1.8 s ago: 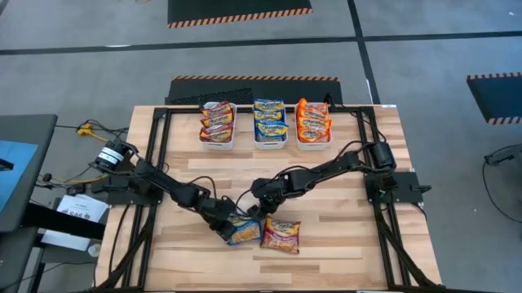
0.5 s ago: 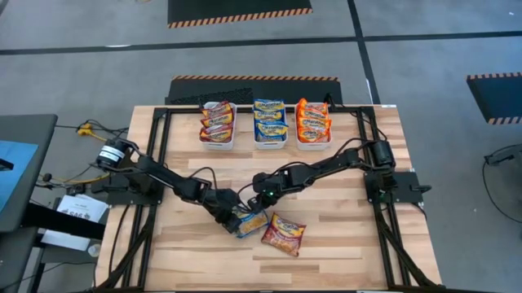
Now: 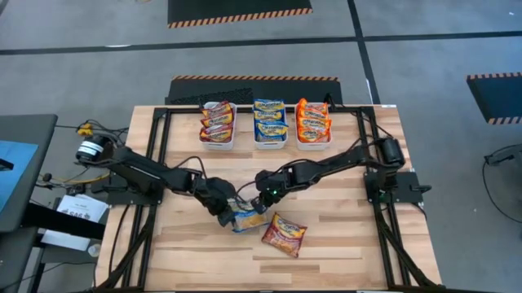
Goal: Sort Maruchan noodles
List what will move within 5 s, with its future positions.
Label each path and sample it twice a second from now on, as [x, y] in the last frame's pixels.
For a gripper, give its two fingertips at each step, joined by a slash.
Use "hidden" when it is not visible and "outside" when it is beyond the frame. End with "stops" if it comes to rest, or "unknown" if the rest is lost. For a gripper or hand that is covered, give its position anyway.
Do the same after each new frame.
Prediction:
blue noodle packet: [249, 217] [259, 190] [263, 183] [264, 184] [264, 184] [263, 188] [264, 189] [266, 170] [270, 141] [272, 119] [268, 125]
robot's left gripper: [237, 220]/[237, 220] [234, 206]/[234, 206] [237, 189]/[237, 189] [241, 183]/[242, 184] [250, 187]/[252, 187] [251, 187]/[253, 188] [251, 189]/[253, 189] [254, 180]/[255, 181] [248, 155]/[249, 156] [237, 125]/[239, 126] [235, 121]/[236, 122]
robot's right gripper: [259, 204]/[259, 204] [262, 178]/[262, 178] [268, 163]/[269, 162] [273, 178]/[281, 173] [273, 182]/[281, 177] [268, 191]/[276, 187] [271, 187]/[271, 187] [276, 177]/[276, 177] [281, 145]/[281, 145] [286, 121]/[286, 121] [281, 125]/[281, 125]

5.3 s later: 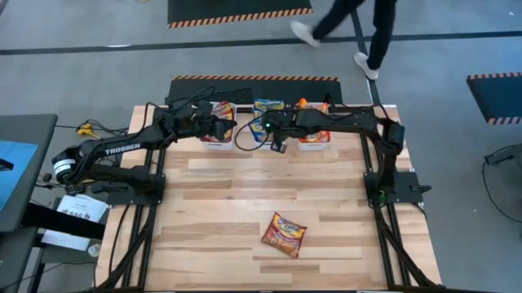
blue noodle packet: [264, 128] [264, 131] [265, 131] [265, 132] [265, 132] [265, 132] [266, 133] stops
white bin of blue packets: [269, 129] [267, 132] [266, 133] [266, 133] stops
robot's left gripper: [235, 122]/[237, 123] [235, 124]/[236, 125] [235, 126]/[237, 127] [235, 126]/[237, 127] [235, 125]/[236, 126] [225, 113]/[226, 114] [218, 107]/[219, 108] stops
robot's right gripper: [279, 127]/[279, 127] [276, 137]/[276, 137] [276, 142]/[276, 141] [277, 145]/[280, 140] [288, 146]/[292, 138] [271, 127]/[275, 120] [265, 134]/[269, 127] [264, 142]/[267, 135] [263, 138]/[266, 131] [257, 163]/[259, 156] [262, 162]/[264, 155]

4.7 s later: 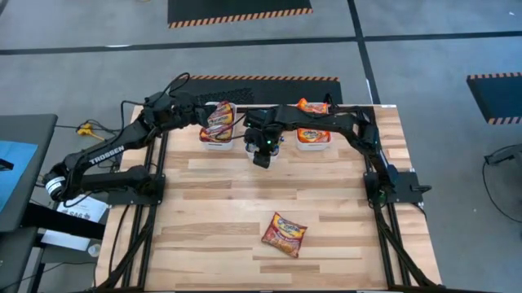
white bin of blue packets: [263, 138] [265, 136] [268, 130] stops
robot's left gripper: [215, 106]/[216, 106] [215, 106]/[216, 107] [215, 106]/[216, 107] [220, 119]/[221, 120] [202, 131]/[201, 132] [200, 164]/[199, 165] [203, 179]/[203, 181] [204, 195]/[203, 197] [209, 197]/[209, 199] [220, 201]/[221, 202] [224, 207]/[224, 209]
robot's right gripper: [257, 165]/[259, 158] [264, 159]/[267, 153] [271, 150]/[274, 143] [273, 138]/[276, 131] [284, 162]/[289, 155] [294, 213]/[301, 206] [290, 237]/[297, 230] [305, 208]/[312, 200] [328, 178]/[335, 171] [317, 203]/[322, 197] [300, 224]/[305, 215]

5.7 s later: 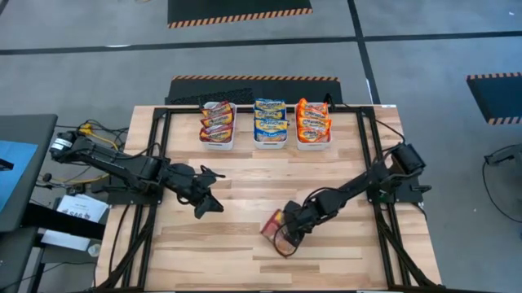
dark red noodle packet: [281, 233] [283, 226] [279, 215] [272, 200] [265, 187] [260, 176] [259, 171] [258, 173] [257, 174] [254, 174] [251, 173]
robot's left gripper: [223, 209]/[223, 211] [223, 208]/[224, 210] [222, 204]/[223, 207] [227, 187]/[229, 193] [234, 177]/[235, 182] [237, 161]/[238, 166] [240, 159]/[238, 165] [240, 154]/[238, 162] [240, 157]/[237, 163] [238, 157]/[234, 164] [240, 164]/[233, 171]
robot's right gripper: [291, 236]/[296, 228] [293, 230]/[293, 230] [284, 224]/[284, 224] [280, 214]/[280, 214] [269, 189]/[269, 189] [265, 175]/[265, 175] [265, 169]/[265, 169] [267, 171]/[267, 171] [266, 167]/[266, 167] [261, 171]/[261, 171] [258, 169]/[258, 169]

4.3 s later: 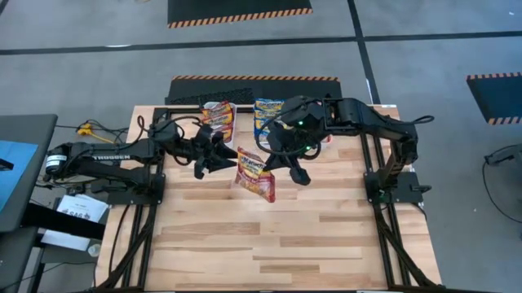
dark red noodle packet: [255, 174] [252, 174] [250, 171] [249, 168] [244, 160] [231, 133] [215, 127] [213, 128] [220, 131] stops
robot's left gripper: [240, 156]/[236, 163] [239, 161]/[234, 167] [240, 163]/[233, 170] [239, 167]/[237, 168] [239, 153]/[238, 155] [226, 127]/[226, 128] [209, 121]/[209, 123] [210, 124]/[211, 125] [220, 126]/[220, 128] [217, 130]/[218, 131] [217, 131]/[219, 134]
robot's right gripper: [264, 170]/[264, 170] [258, 168]/[258, 168] [255, 172]/[255, 172] [256, 170]/[255, 168] [271, 155]/[269, 146] [295, 141]/[292, 131] [288, 133]/[286, 123] [279, 127]/[279, 118] stops

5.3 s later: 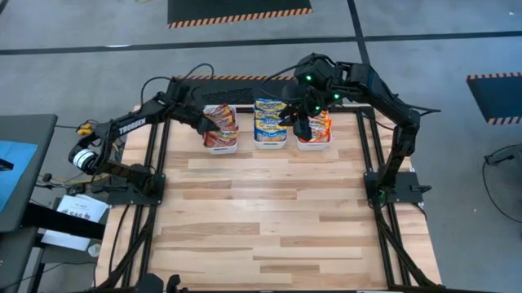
robot's left gripper: [218, 125]/[220, 128] [220, 124]/[223, 127] [218, 138]/[222, 142] [218, 144]/[221, 147] [218, 145]/[220, 148] [216, 157]/[218, 162] [216, 146]/[219, 151] [224, 145]/[227, 149] [221, 141]/[222, 146] [206, 157]/[205, 165] [203, 171]/[202, 179]
robot's right gripper: [279, 125]/[280, 116] [279, 125]/[280, 117] [279, 125]/[279, 116] [279, 125]/[279, 117] [279, 126]/[279, 117] [279, 125]/[279, 117] [278, 128]/[279, 119] [278, 129]/[279, 120] [298, 127]/[298, 118] [302, 131]/[304, 123] [296, 147]/[297, 139]

